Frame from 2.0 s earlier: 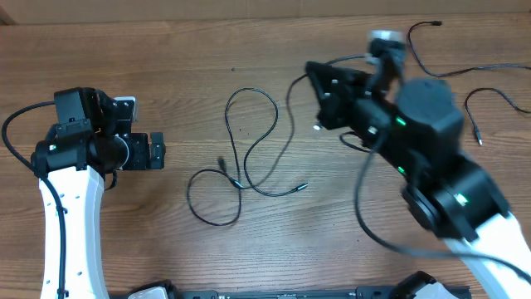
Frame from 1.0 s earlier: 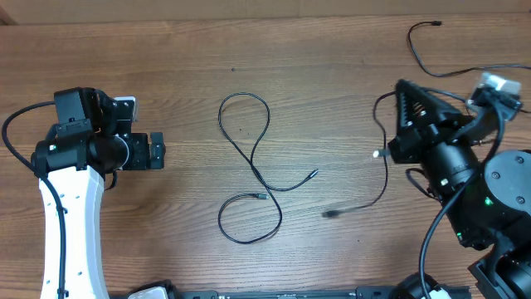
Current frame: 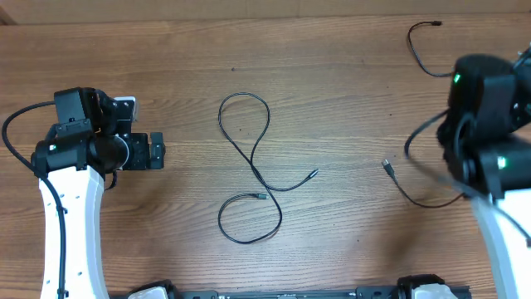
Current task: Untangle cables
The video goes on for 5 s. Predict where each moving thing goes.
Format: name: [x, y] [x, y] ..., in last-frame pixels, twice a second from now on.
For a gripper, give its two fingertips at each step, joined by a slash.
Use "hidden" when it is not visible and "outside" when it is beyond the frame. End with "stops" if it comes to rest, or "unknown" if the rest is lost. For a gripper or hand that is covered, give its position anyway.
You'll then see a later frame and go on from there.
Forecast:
black USB cable: [467, 170] [471, 173] [478, 173] [482, 173] stops
robot's right gripper: [513, 81]/[513, 81] outside outside outside outside [488, 83]/[502, 109] [360, 86]/[385, 92] [277, 103]/[304, 93] [260, 111]/[286, 97] [249, 115]/[273, 101] [252, 116]/[261, 110]

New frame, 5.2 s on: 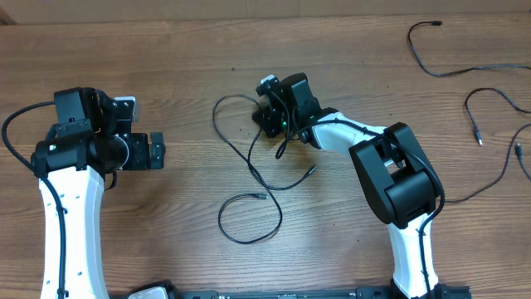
black cable with silver plugs: [254, 170] [261, 158] [286, 104] [398, 87] [446, 133] [459, 151] [465, 159] [471, 166] [473, 170] [475, 172] [476, 173]
robot's right gripper: [257, 116]/[258, 115] [265, 114]/[265, 114] [308, 43]/[308, 43] [452, 45]/[452, 45] [498, 88]/[498, 88] outside outside outside outside outside outside

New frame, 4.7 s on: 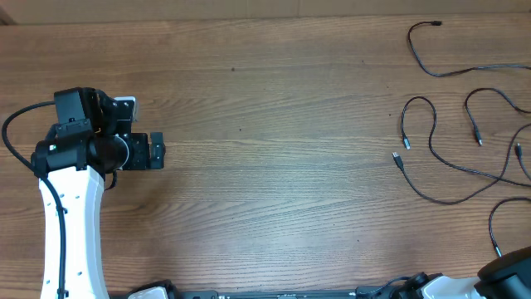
robot's left gripper: [121, 150]/[164, 148] [121, 150]/[164, 148] [121, 150]/[164, 148] [121, 150]/[164, 148] [121, 150]/[164, 148] [121, 150]/[164, 148] [121, 150]/[164, 148] [121, 150]/[164, 148] [121, 150]/[164, 148] [117, 147]/[161, 147] [136, 117]/[185, 129]
robot's right gripper: outside [497, 81]/[519, 108] [378, 74]/[407, 83] [366, 77]/[396, 83] stops

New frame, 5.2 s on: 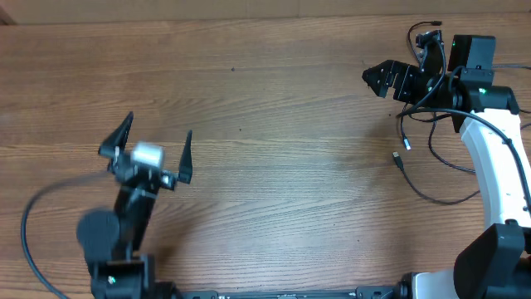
robot's left gripper: [136, 116]/[190, 133] [145, 150]/[198, 166] [155, 166]/[201, 179] [149, 172]/[194, 178] stops
robot's right gripper: [366, 77]/[396, 84] [366, 77]/[396, 84] [366, 77]/[396, 84] [366, 77]/[396, 84] [366, 77]/[396, 84] [366, 77]/[396, 84] [366, 77]/[396, 84] [366, 77]/[396, 84] [378, 74]/[413, 82] [393, 80]/[436, 79] [376, 133]/[418, 123]

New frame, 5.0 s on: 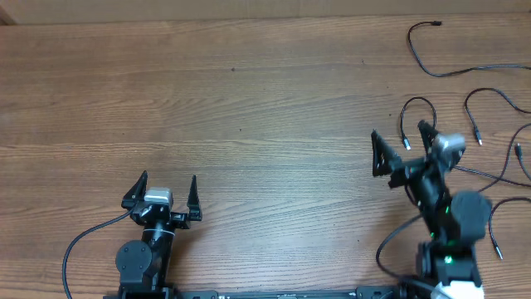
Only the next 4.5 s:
robot's right gripper: [376, 133]/[418, 123] [367, 164]/[406, 153] [365, 175]/[403, 167] [374, 172]/[415, 164] [386, 167]/[428, 166] [373, 172]/[418, 163] stops

